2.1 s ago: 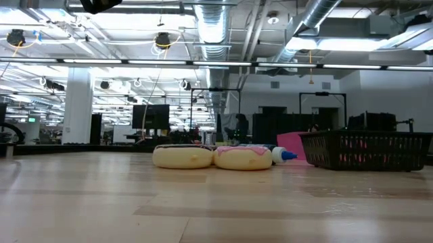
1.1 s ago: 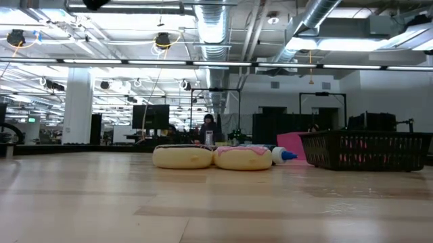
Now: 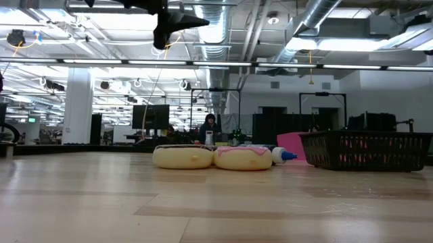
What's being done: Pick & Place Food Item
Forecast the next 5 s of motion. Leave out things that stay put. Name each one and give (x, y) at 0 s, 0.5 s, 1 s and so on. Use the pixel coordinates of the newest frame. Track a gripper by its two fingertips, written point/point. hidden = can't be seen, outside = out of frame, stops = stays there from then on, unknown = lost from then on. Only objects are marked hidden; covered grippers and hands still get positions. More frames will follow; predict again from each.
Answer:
robot's left gripper: (208, 24)/(213, 2) (205, 17)/outside (195, 24)/outside (193, 8)/outside (155, 2)/outside (136, 15)/outside (132, 12)/outside (133, 8)/outside stops
robot's right gripper: outside outside outside outside (256, 40)/(262, 49) (253, 82)/(259, 85) (263, 111)/(277, 111) (270, 132)/(282, 130) (275, 149)/(287, 146) (270, 149)/(280, 147) (270, 149)/(280, 147)

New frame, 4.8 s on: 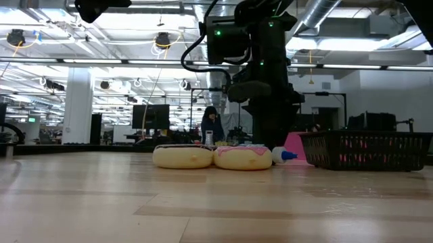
white glue bottle with blue cap: (262, 153) (260, 153) (260, 153) (262, 153) (261, 151) (257, 140) (243, 84) (362, 18) hidden hidden hidden
robot's left gripper: (133, 7)/outside (133, 7)/outside (133, 7)/outside (133, 7)/outside (133, 7)/outside (133, 7)/outside (134, 7)/outside (136, 7)/outside (139, 2)/outside outside outside
robot's right gripper: (269, 149)/(279, 147) (276, 157)/(285, 155) (272, 159)/(282, 157) (272, 158)/(278, 157) (272, 158)/(277, 156) (269, 144)/(274, 143) (250, 84)/(256, 87) outside/(404, 9) outside stops

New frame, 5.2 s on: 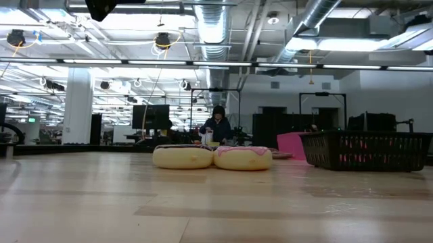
red snack packet: (265, 154) (265, 154) (265, 154) (265, 154) (265, 154) (265, 154) (265, 154) (265, 154) (264, 154) (264, 153) (235, 149)
robot's left gripper: (148, 2)/outside (191, 27)/(199, 4) (209, 67)/(215, 50) (182, 26)/(186, 13) outside outside outside outside outside outside outside
robot's right gripper: outside outside outside (279, 40)/(286, 49) (246, 101)/(252, 101) (255, 139)/(259, 133) (252, 149)/(256, 143) (257, 159)/(261, 154) (260, 160)/(263, 154) (259, 159)/(261, 156) (257, 159)/(257, 159)

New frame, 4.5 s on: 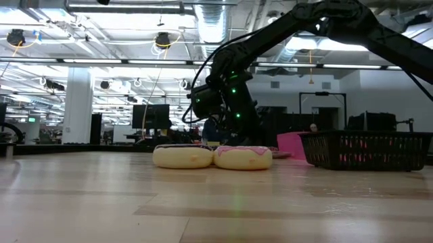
red snack packet: (264, 153) (235, 149) (227, 138) (251, 117) (275, 110) (299, 107) (330, 111) (352, 123) (350, 142) (348, 157) (348, 157)
robot's right gripper: (259, 159)/(261, 156) (257, 159)/(257, 159) (242, 123)/(242, 123) (258, 86)/(258, 86) (281, 48)/(281, 48) (299, 60)/(299, 60) (350, 91)/(350, 91) (352, 96)/(352, 96) (313, 109)/(313, 109) (298, 99)/(304, 99) (260, 39)/(265, 46)

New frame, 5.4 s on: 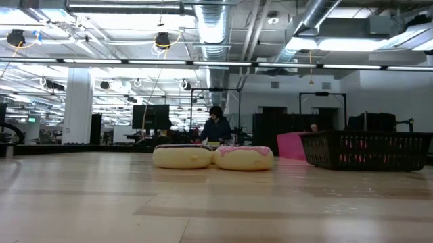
robot's left gripper: outside outside (128, 9)/outside (104, 42)/(97, 34) (104, 73)/(100, 69) (104, 90)/(100, 87) (105, 94)/(101, 91) (106, 94)/(102, 91) (106, 93)/(102, 90) stops
robot's right gripper: outside outside outside outside (239, 3)/(245, 14) (231, 93)/(237, 98) (222, 95)/(227, 98) (207, 79)/(210, 86) (234, 58)/(235, 71) (266, 110)/(269, 116) (232, 123)/(238, 122)

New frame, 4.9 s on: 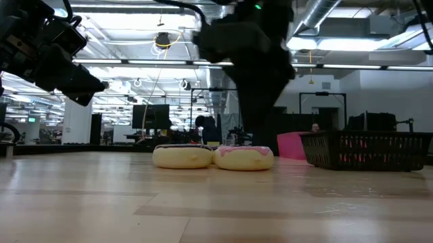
robot's right gripper: (248, 130)/(253, 130) (253, 123)/(259, 119) (231, 126)/(246, 121) (258, 158)/(257, 139) (266, 172)/(260, 149) (258, 160)/(256, 141) (246, 162)/(245, 143) (240, 162)/(241, 144) (240, 165)/(242, 149) (239, 169)/(241, 154) (239, 166)/(241, 155)

